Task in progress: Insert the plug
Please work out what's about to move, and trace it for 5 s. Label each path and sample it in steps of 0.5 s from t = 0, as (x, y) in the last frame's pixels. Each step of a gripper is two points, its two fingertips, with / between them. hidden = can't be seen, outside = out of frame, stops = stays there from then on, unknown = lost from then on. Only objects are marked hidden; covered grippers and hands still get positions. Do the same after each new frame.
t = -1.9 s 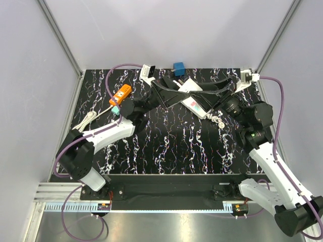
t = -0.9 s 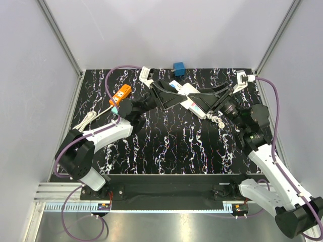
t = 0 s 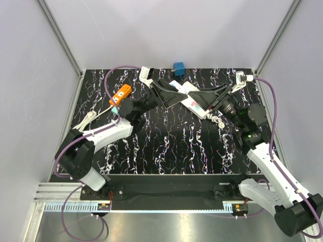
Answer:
white cube adapter: (188, 91) (188, 91) (188, 94) (190, 96) (203, 99) (213, 112) (216, 118) (216, 119) (216, 119) (216, 119) (220, 129)
white power strip: (188, 100) (188, 100) (188, 100) (188, 100) (188, 100) (188, 100) (188, 100) (188, 100) (188, 100) (189, 100) (200, 112)
small white charger: hidden hidden hidden hidden hidden (201, 101) (201, 101) (201, 101) (201, 101) (202, 102) (217, 110)
robot's left gripper: (190, 92)/(187, 95) (190, 92)/(187, 94) (191, 92)/(188, 94) (190, 98)/(186, 98) (181, 103)/(180, 101) (163, 81)/(176, 81) (154, 86)/(165, 84) (156, 80)/(166, 77) (162, 84)/(170, 80) (167, 87)/(173, 84) (175, 105)/(182, 103)
robot's right gripper: (190, 92)/(192, 90) (190, 92)/(192, 90) (190, 92)/(192, 90) (192, 97)/(196, 95) (203, 95)/(212, 96) (213, 108)/(223, 111) (218, 116)/(227, 119) (216, 115)/(226, 118) (215, 115)/(225, 118) (216, 116)/(226, 118) (220, 125)/(231, 127)

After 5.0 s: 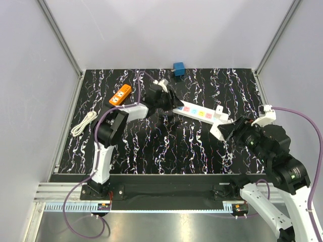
white cube adapter: (221, 130) (215, 127) (205, 100) (203, 105) (204, 110) (203, 110) (203, 110) (203, 111) (203, 111) stops
robot's left gripper: (176, 107)/(183, 104) (163, 103)/(177, 102) (146, 99)/(162, 105) (141, 106)/(158, 113) (142, 106)/(158, 114) (142, 106)/(158, 114) (142, 106)/(158, 114) (142, 106)/(158, 114) (142, 106)/(158, 114) (139, 105)/(156, 112) (134, 103)/(152, 110)
robot's right gripper: (220, 125)/(231, 128) (210, 122)/(223, 125) (199, 94)/(212, 97) (199, 104)/(210, 106) (200, 107)/(211, 109) (200, 105)/(210, 108) (200, 106)/(210, 110) (201, 106)/(211, 110) (199, 107)/(210, 110) (199, 107)/(209, 111) (195, 98)/(210, 103)

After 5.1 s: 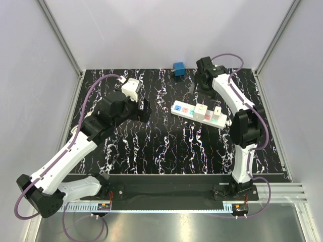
small teal plug: hidden hidden hidden (117, 110) (117, 110) (118, 111) (118, 111) (120, 110) (139, 104) (155, 97) (163, 95)
robot's left gripper: (134, 103)/(152, 110) (129, 102)/(147, 106) (122, 106)/(137, 101) (110, 108)/(124, 101) (109, 110)/(121, 103) (110, 116)/(121, 109) (110, 117)/(122, 110) (112, 113)/(120, 108) (131, 108)/(139, 104) (157, 97)/(161, 90) (163, 98)/(166, 91)
robot's right gripper: (194, 95)/(210, 100) (202, 96)/(218, 101) (197, 105)/(201, 106) (198, 108)/(201, 109) (197, 109)/(203, 111) (196, 106)/(205, 108) (196, 107)/(205, 110) (196, 108)/(206, 111) (188, 113)/(198, 117) (167, 103)/(177, 104) (160, 99)/(170, 98)

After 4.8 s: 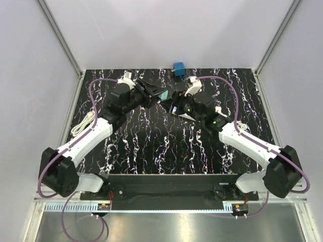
small teal plug: (163, 95) hidden hidden (181, 91) (182, 102) hidden hidden hidden hidden hidden hidden
robot's left gripper: (161, 96)/(165, 89) (162, 98)/(165, 91) (158, 103)/(166, 92) (134, 101)/(148, 98) (135, 112)/(150, 113) (128, 108)/(144, 108) (127, 108)/(143, 109) (127, 108)/(143, 108) stops
robot's right gripper: (162, 102)/(172, 101) (159, 97)/(166, 96) (162, 98)/(166, 97) (181, 94)/(185, 92) (182, 106)/(184, 103) (188, 109)/(189, 105) (188, 109)/(189, 105) (188, 109)/(190, 105) (188, 109)/(189, 106) stops

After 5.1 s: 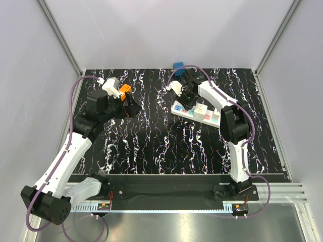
blue cube adapter: (179, 69) (179, 69) (179, 69) (179, 69) hidden (179, 69) (179, 69) (179, 69) (174, 72) (164, 77) (150, 88)
robot's left gripper: (125, 108)/(141, 107) (124, 107)/(139, 106) (123, 107)/(139, 106) (122, 108)/(138, 107) (122, 109)/(138, 108) (123, 111)/(138, 109) (123, 111)/(139, 109) (124, 111)/(140, 110) (125, 111)/(140, 110) (124, 110)/(139, 109) (118, 108)/(135, 106)
robot's right gripper: (187, 111)/(189, 108) (185, 111)/(187, 108) (185, 110)/(187, 106) (183, 113)/(188, 104) (181, 80)/(191, 73) (179, 61)/(192, 60) (178, 64)/(188, 66) (178, 65)/(186, 68) (176, 68)/(180, 70) (166, 76)/(169, 76) (150, 108)/(153, 107)

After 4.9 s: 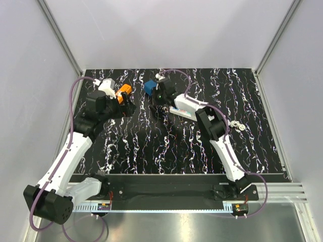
blue cube adapter: (150, 87) (147, 90) (147, 91) (147, 91) (147, 90) (153, 105) (157, 120) (158, 133) (159, 123) (160, 110) (161, 96)
robot's left gripper: (119, 108)/(135, 107) (114, 107)/(131, 105) (113, 107)/(130, 104) (114, 107)/(131, 105) (115, 107)/(131, 105) (115, 107)/(131, 105) (116, 107)/(133, 105) (119, 106)/(135, 105) (135, 103)/(145, 107) (153, 104)/(156, 113) (158, 102)/(160, 110)
robot's right gripper: (151, 103)/(153, 103) (146, 101)/(159, 97) (144, 94)/(156, 87) (145, 90)/(155, 82) (146, 91)/(153, 85) (150, 100)/(156, 94) (158, 121)/(164, 114) (161, 134)/(162, 126) (166, 118)/(169, 110) (165, 100)/(168, 96) (167, 95)/(169, 91)

